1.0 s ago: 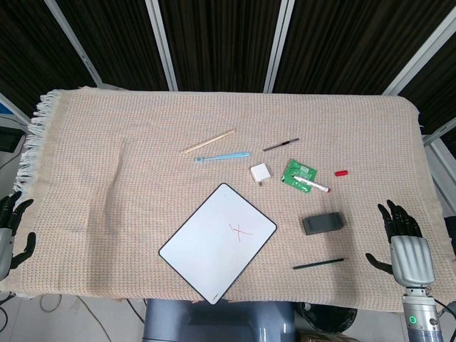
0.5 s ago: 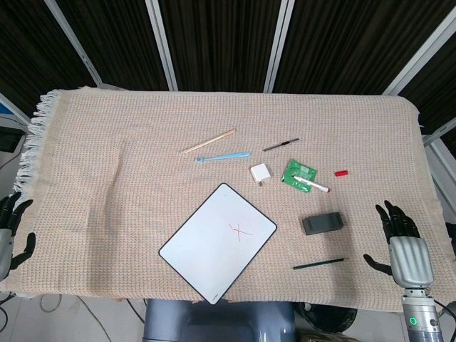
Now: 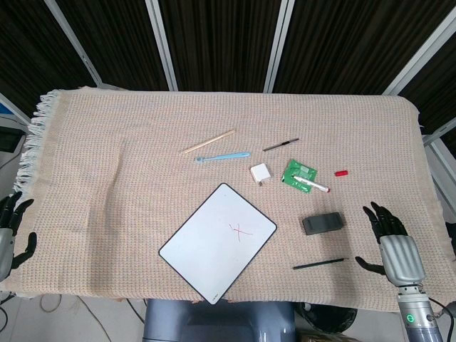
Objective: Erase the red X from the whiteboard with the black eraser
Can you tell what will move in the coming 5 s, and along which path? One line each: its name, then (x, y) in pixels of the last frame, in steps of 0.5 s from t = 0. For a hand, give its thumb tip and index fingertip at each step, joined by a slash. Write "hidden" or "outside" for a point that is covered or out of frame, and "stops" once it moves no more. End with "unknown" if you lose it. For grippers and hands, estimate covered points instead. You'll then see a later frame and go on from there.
black eraser: (323, 223) (323, 223) (323, 223) (323, 223) (322, 222) (322, 222) (313, 215) (283, 212) (250, 218) (229, 224) (237, 229)
right robot hand: (356, 257)/(363, 207) (337, 245)/(331, 199) (320, 235)/(307, 198) (321, 233)/(308, 203) (321, 231)/(311, 208) (322, 231)/(313, 212) (312, 225)/(304, 206) (281, 222)/(274, 203) (249, 227)/(240, 209) (228, 234)/(217, 216) (236, 238)/(226, 220)

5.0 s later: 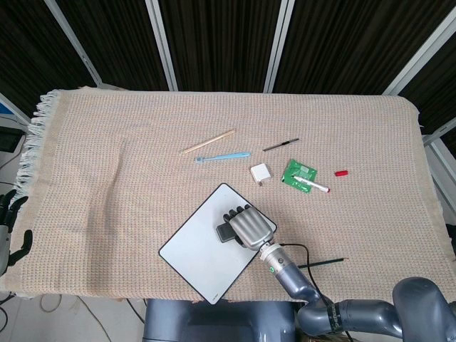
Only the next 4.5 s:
black eraser: (237, 229) (252, 234) (243, 225) (232, 216) (248, 229) (282, 222) (313, 208) stops
right robot hand: (236, 238)/(226, 220) (251, 244)/(241, 226) (242, 236)/(233, 217) (229, 227)/(222, 208) (247, 239)/(238, 222) (281, 232)/(274, 212) (310, 220)/(306, 199) (313, 230)/(303, 187) (329, 233)/(328, 185) (356, 249)/(363, 199)

